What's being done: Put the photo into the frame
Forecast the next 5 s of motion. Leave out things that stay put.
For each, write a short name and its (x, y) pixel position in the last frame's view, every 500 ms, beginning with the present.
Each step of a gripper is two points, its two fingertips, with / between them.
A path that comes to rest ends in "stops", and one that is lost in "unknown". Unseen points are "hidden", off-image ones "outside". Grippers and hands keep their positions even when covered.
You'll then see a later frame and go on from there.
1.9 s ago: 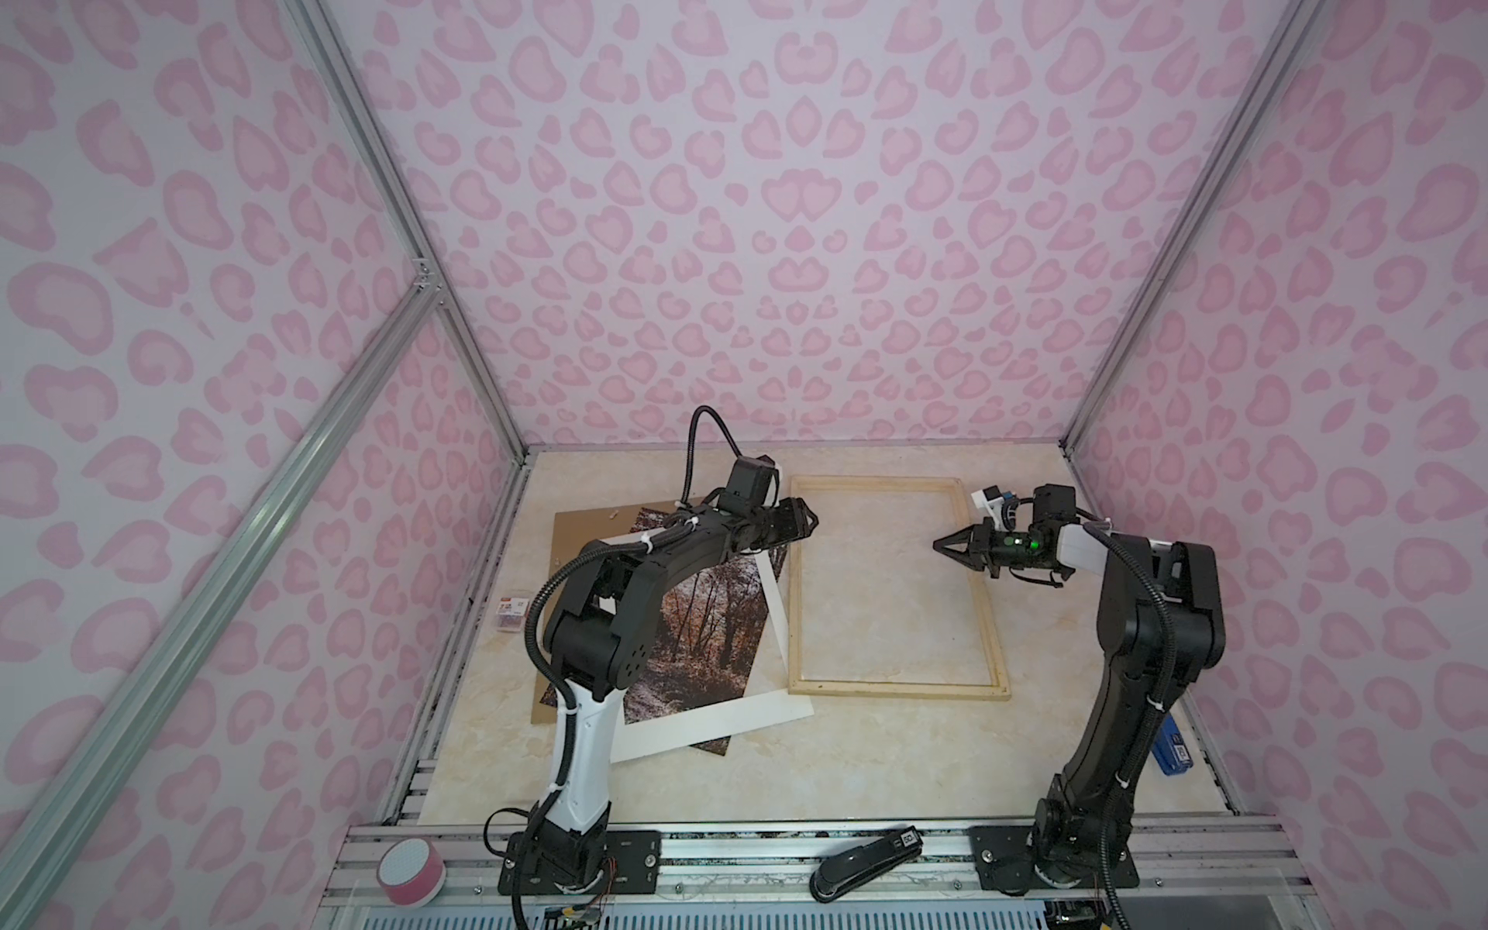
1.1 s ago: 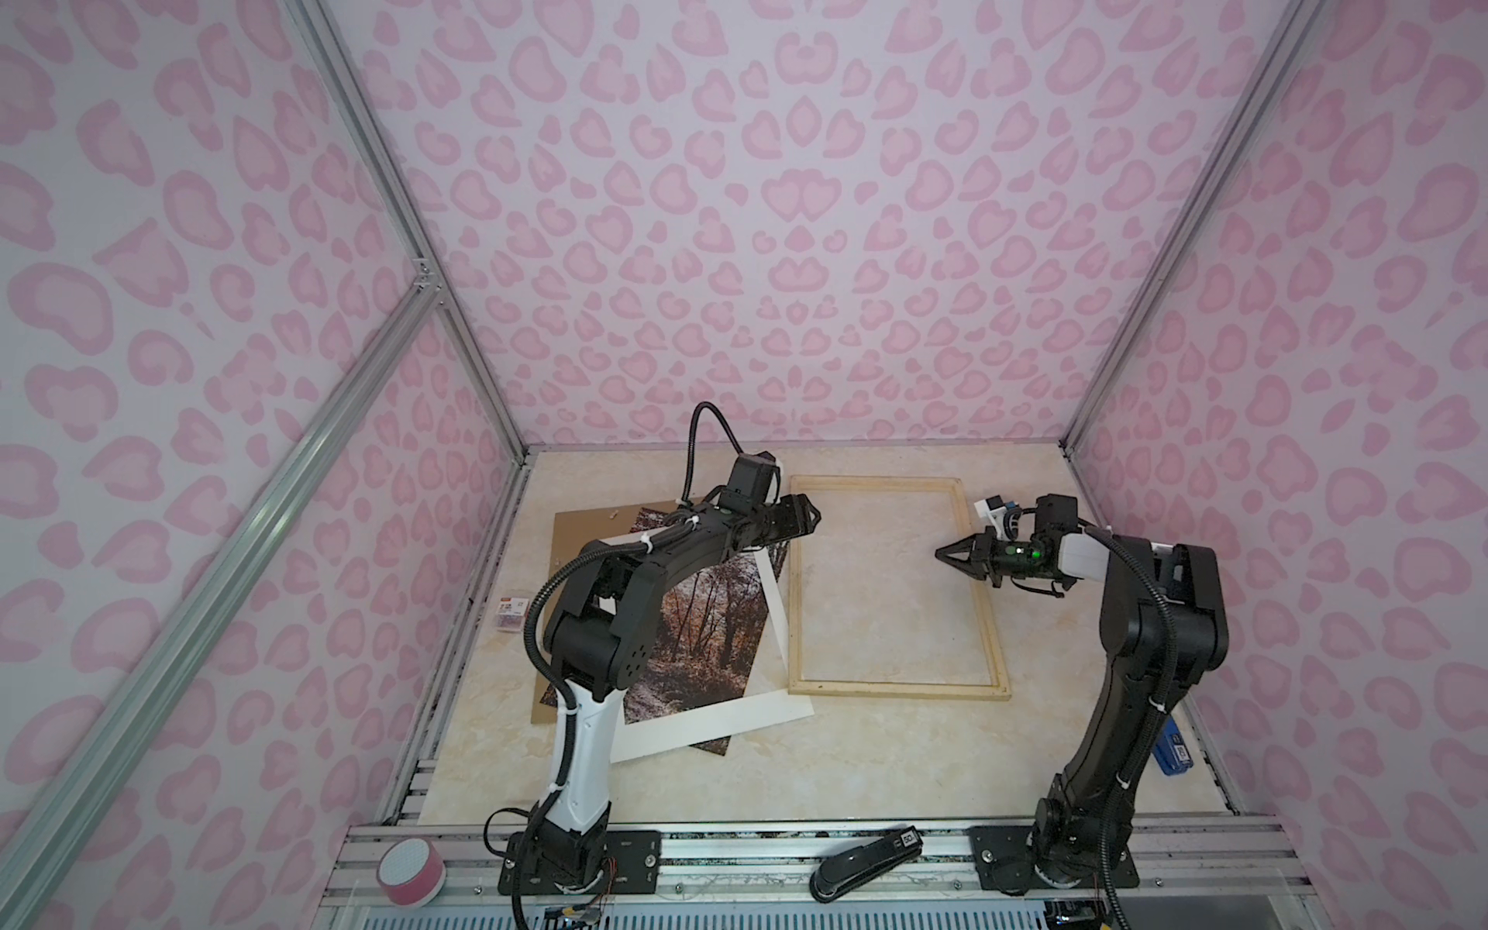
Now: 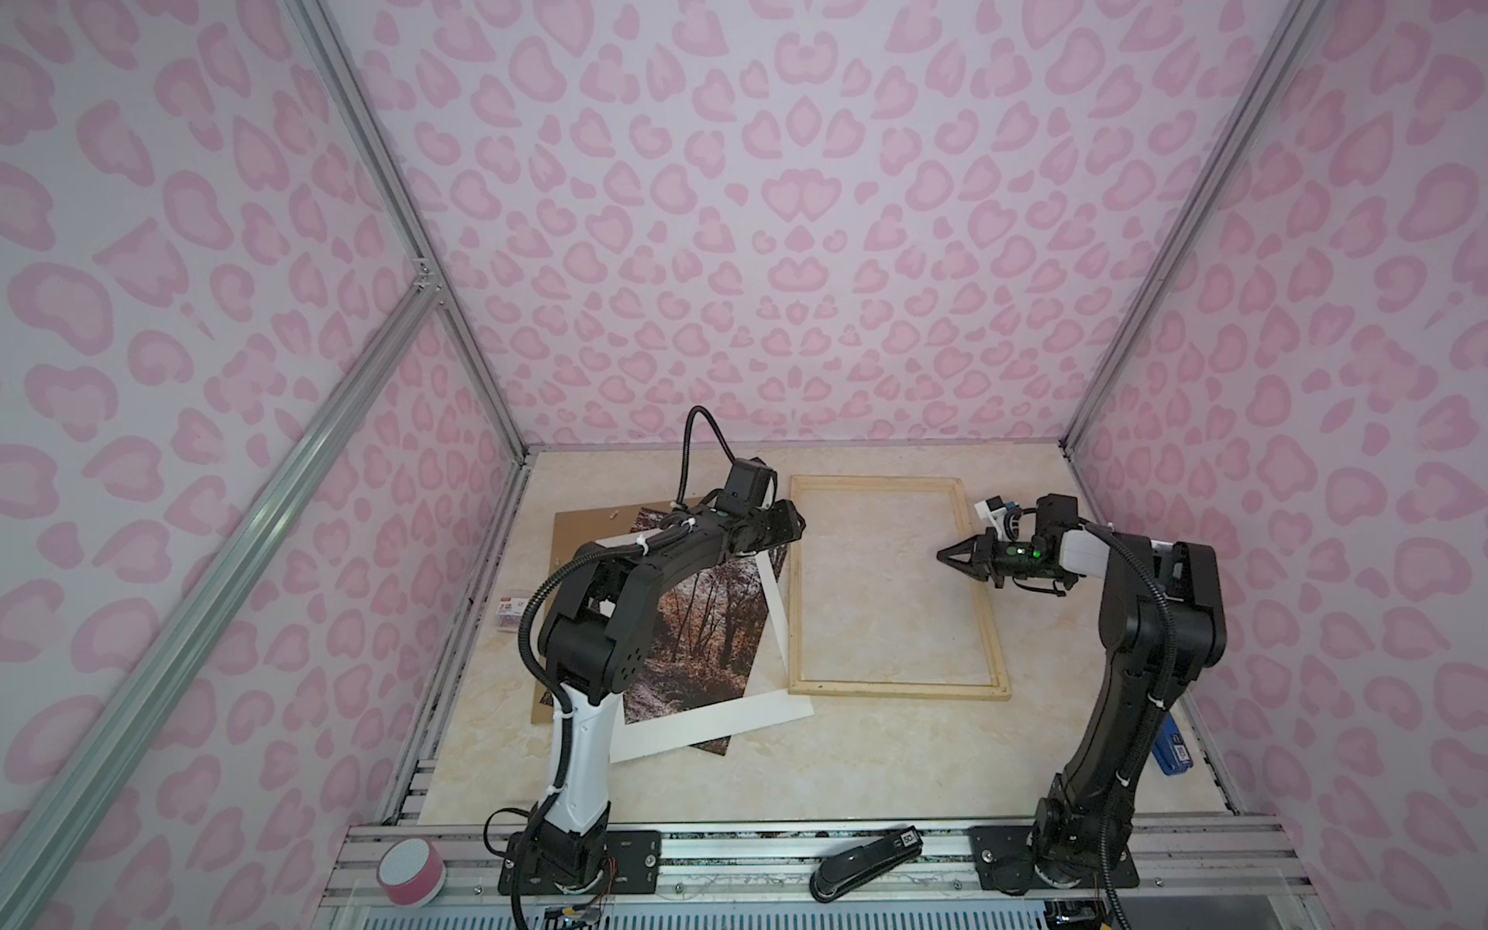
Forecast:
robot's left gripper: (786, 529)/(806, 523) (780, 542)/(796, 536) (785, 548)/(800, 544) (786, 548)/(799, 544) (788, 548)/(799, 544) (790, 549)/(800, 545) (797, 551)/(806, 548) (802, 560)/(806, 559) (803, 565)/(804, 565) (802, 564)/(812, 561) (798, 546)/(819, 540)

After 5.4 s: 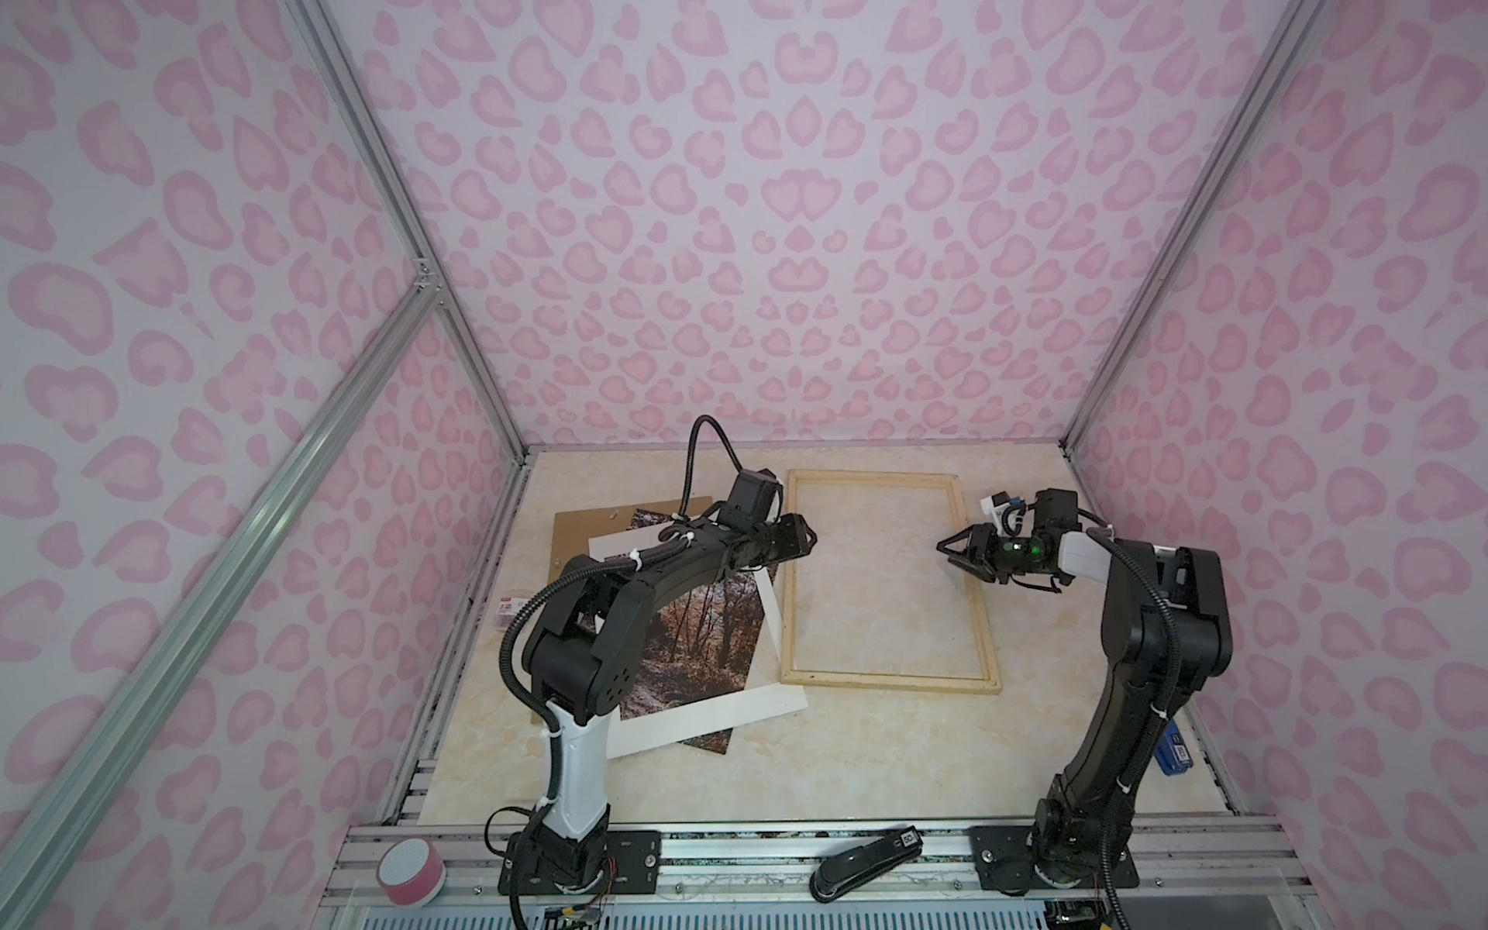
robot's left gripper: (796, 544)/(817, 538) (795, 543)/(817, 537) (795, 543)/(817, 537) (793, 547)/(814, 541) (793, 547)/(814, 541) (793, 547)/(814, 541) (792, 552)/(814, 547) (790, 572)/(811, 567) (792, 574)/(811, 569) (782, 568)/(803, 565) (776, 579)/(797, 577)
robot's right gripper: (939, 546)/(949, 557) (950, 548)/(963, 559) (972, 543)/(988, 554) (962, 560)/(979, 567) (967, 568)/(978, 572) (973, 569)/(980, 571) (975, 572)/(979, 573) (978, 586)/(990, 588) (973, 593)/(987, 596) (975, 607)/(990, 610) (975, 577)/(993, 581)

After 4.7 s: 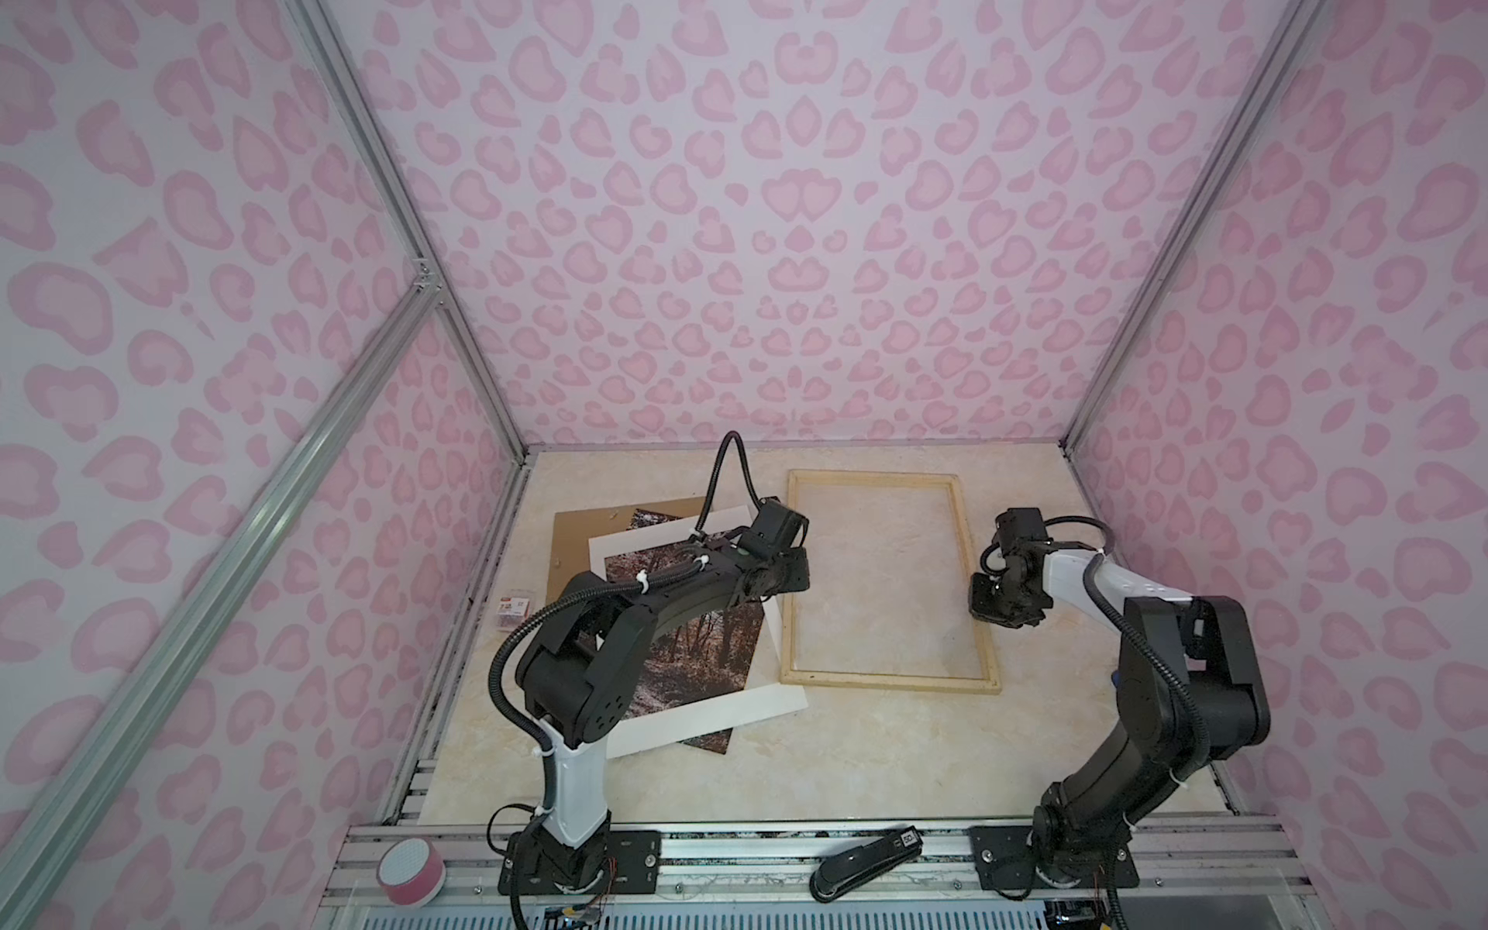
robot's left gripper: (782, 572)/(804, 569) (774, 579)/(795, 578) (760, 580)/(782, 578) (751, 587)/(773, 585) (750, 588)/(772, 586) (681, 593)/(708, 586) (592, 647)/(621, 629) (590, 673)/(620, 653) (597, 671)/(626, 651) (603, 664)/(630, 646) (621, 649)/(647, 632)
robot's right gripper: (977, 614)/(991, 617) (975, 549)/(994, 553) (940, 514)/(956, 517) (926, 524)/(942, 527) (924, 527)/(940, 529) (880, 510)/(899, 510) (773, 565)/(792, 559) (760, 592)/(779, 584) (780, 590)/(800, 582) (773, 594)/(794, 589) (767, 595)/(786, 592)

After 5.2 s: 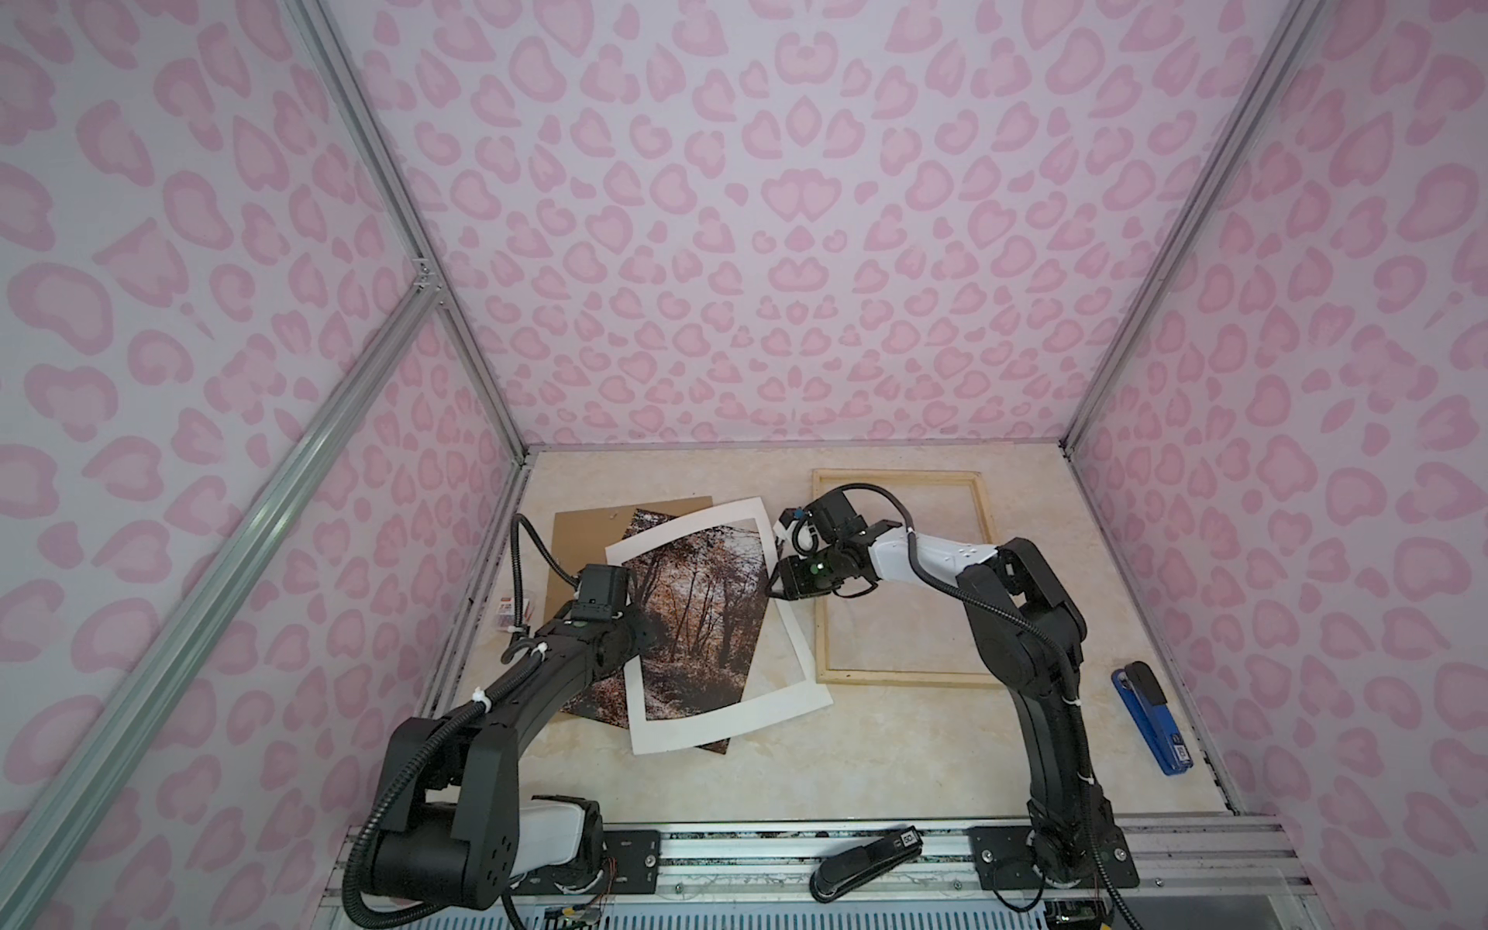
white mat board: (704, 621) (704, 627) (705, 629) (708, 626) (709, 623) (711, 624) (715, 624) (721, 620) (714, 606) (704, 586) (700, 575)
robot's left gripper: (622, 645)/(648, 628) (620, 641)/(646, 624) (606, 661)/(635, 643) (627, 648)/(654, 631) (635, 636)/(653, 625) (636, 645)/(650, 636) (638, 641)/(638, 641) (635, 624)/(635, 624) (629, 600)/(629, 600) (631, 548)/(631, 548) (639, 520)/(639, 520)
robot's right gripper: (767, 595)/(786, 592) (769, 592)/(787, 589) (773, 586)/(793, 582) (773, 588)/(792, 584) (773, 588)/(792, 583) (773, 587)/(792, 583) (779, 587)/(797, 583) (785, 581)/(803, 579) (786, 572)/(804, 571) (801, 557)/(819, 557) (775, 569)/(795, 570)

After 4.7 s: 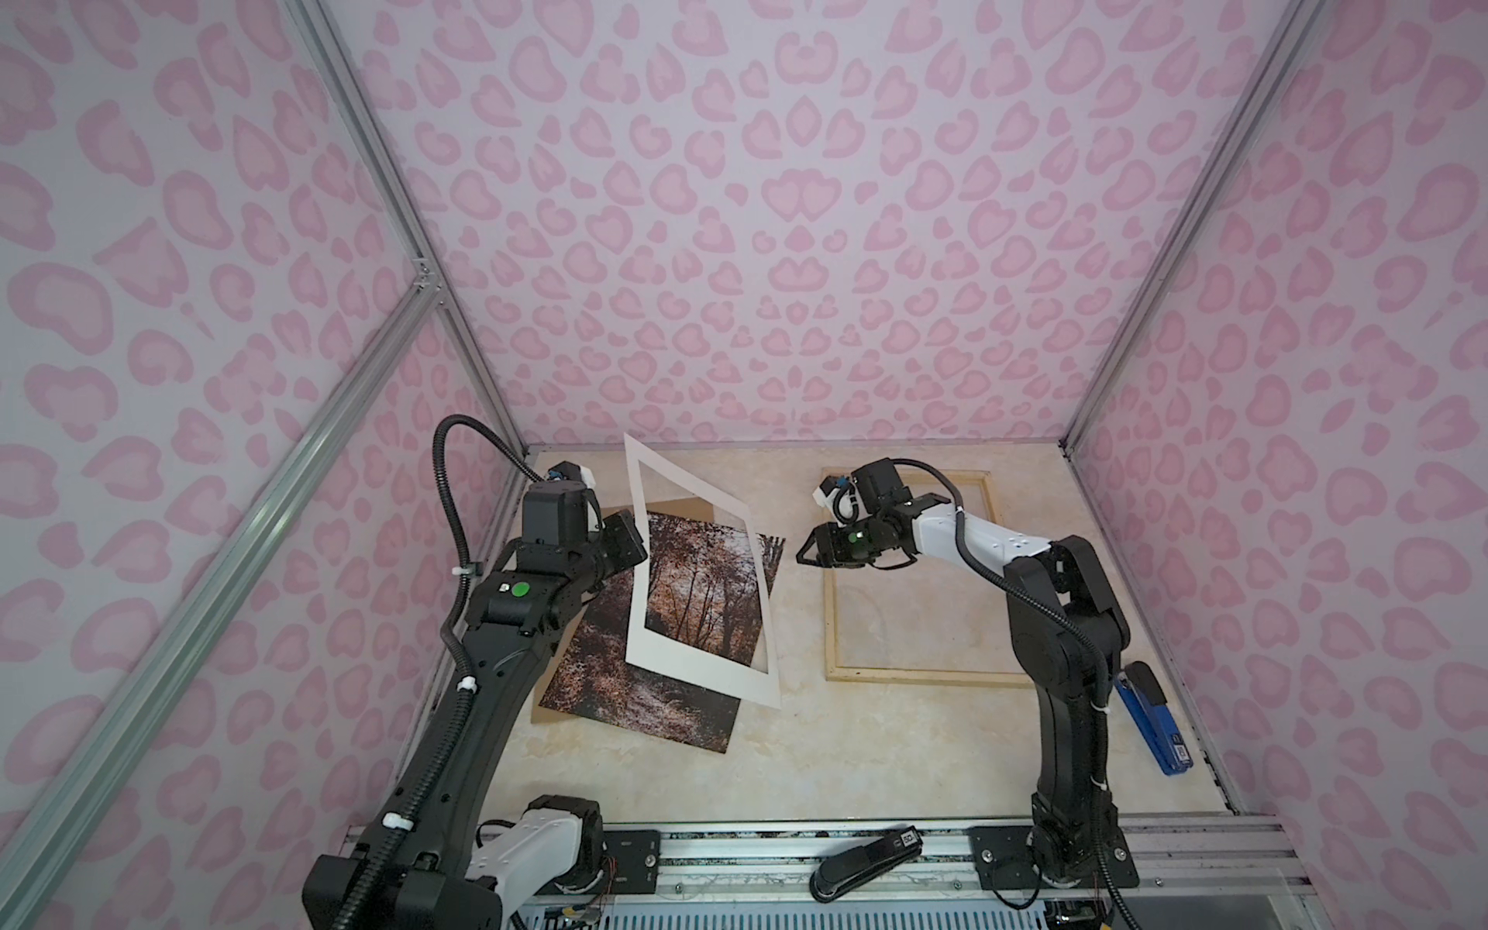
white mat board: (700, 579) (700, 574) (702, 574) (704, 574) (704, 589) (702, 611) (702, 611) (704, 611) stops
robot's left gripper: (635, 531)/(635, 531) (642, 518)/(642, 518) (648, 518)/(648, 518) (655, 521)/(655, 521) (658, 515)/(658, 515) (637, 558)/(649, 552) (601, 620)/(630, 602) (604, 648)/(633, 627) (624, 633)/(651, 615) (632, 615)/(654, 600) (642, 603)/(660, 590)
robot's right gripper: (798, 558)/(816, 558) (761, 574)/(783, 577) (744, 574)/(774, 573) (746, 569)/(772, 565) (752, 571)/(765, 568) (771, 577)/(796, 571) (773, 591)/(794, 588) stops

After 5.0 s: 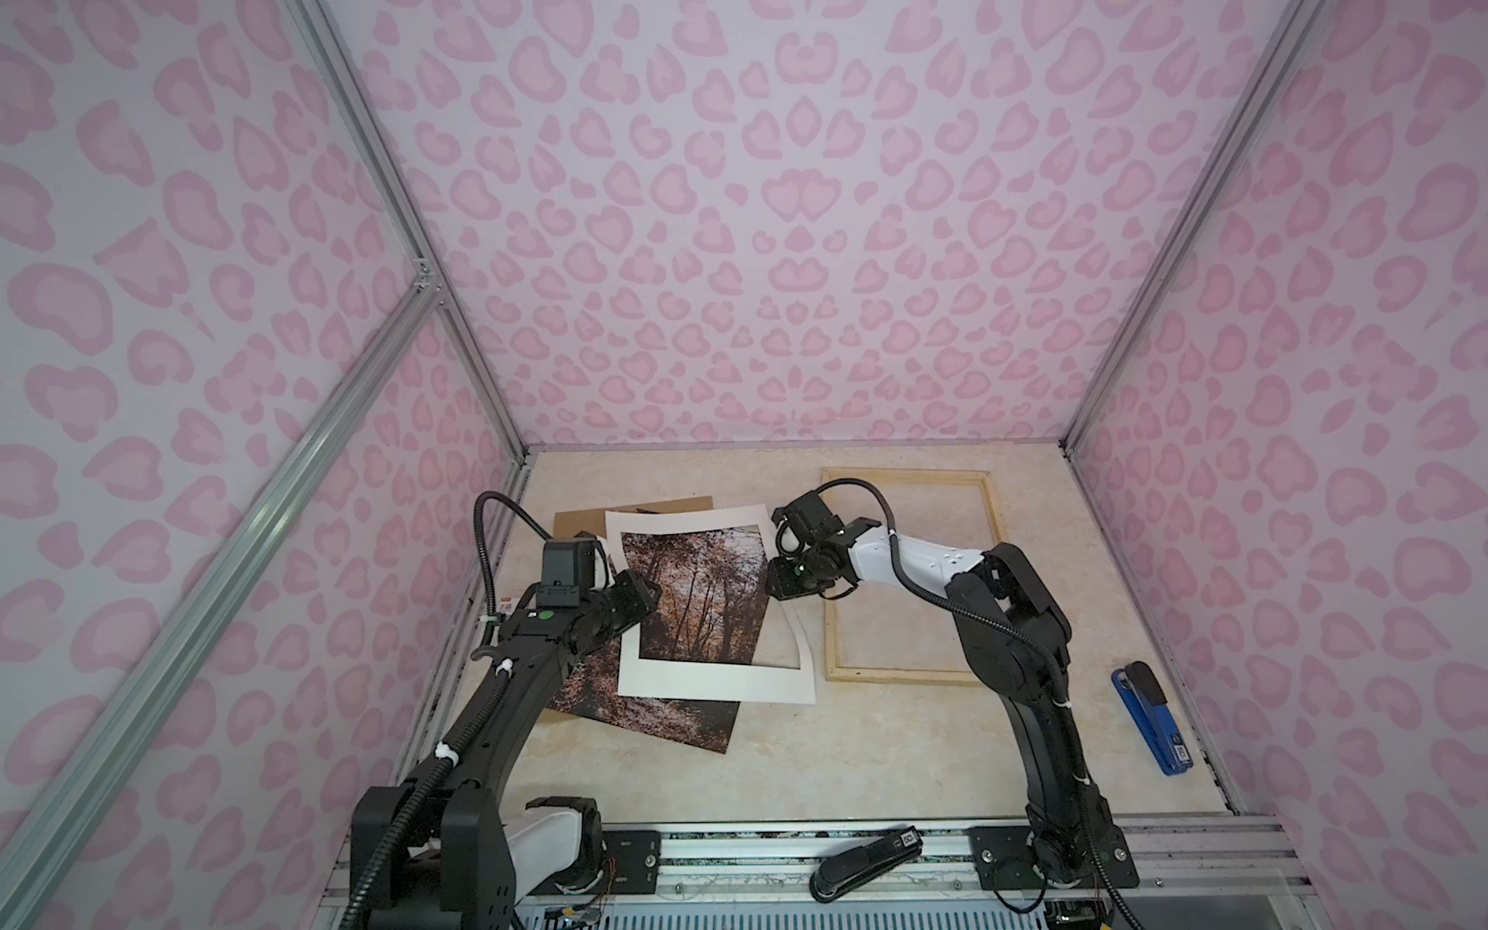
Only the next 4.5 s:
light wooden picture frame: (921, 574) (921, 574) (921, 574) (921, 574) (921, 574) (921, 574) (921, 574) (916, 576) (899, 584) (893, 589)
clear glazing sheet: (921, 572) (921, 572) (921, 572) (921, 572) (921, 572) (921, 572) (921, 572) (916, 574) (899, 582) (893, 587)
white mat board: (707, 600) (707, 591) (698, 562) (725, 542) (800, 517) (832, 521) (842, 538) (849, 555) (851, 570) (856, 578)
robot's left gripper: (643, 603)/(661, 590) (648, 597)/(651, 595) (649, 547)/(649, 547) (691, 499)/(691, 499) (768, 466)/(768, 466) (812, 486)/(812, 486) (815, 522)/(816, 522) (806, 539)/(806, 539) (805, 553)/(805, 553) (799, 569)/(799, 569)
robot's right gripper: (767, 591)/(785, 587) (771, 590)/(793, 585) (813, 543)/(840, 542) (936, 531)/(968, 537) (998, 534)/(1030, 545) (997, 528)/(1026, 542) (990, 540)/(1017, 555) (976, 541)/(1003, 555) (959, 547)/(985, 561) (952, 557)/(978, 571)

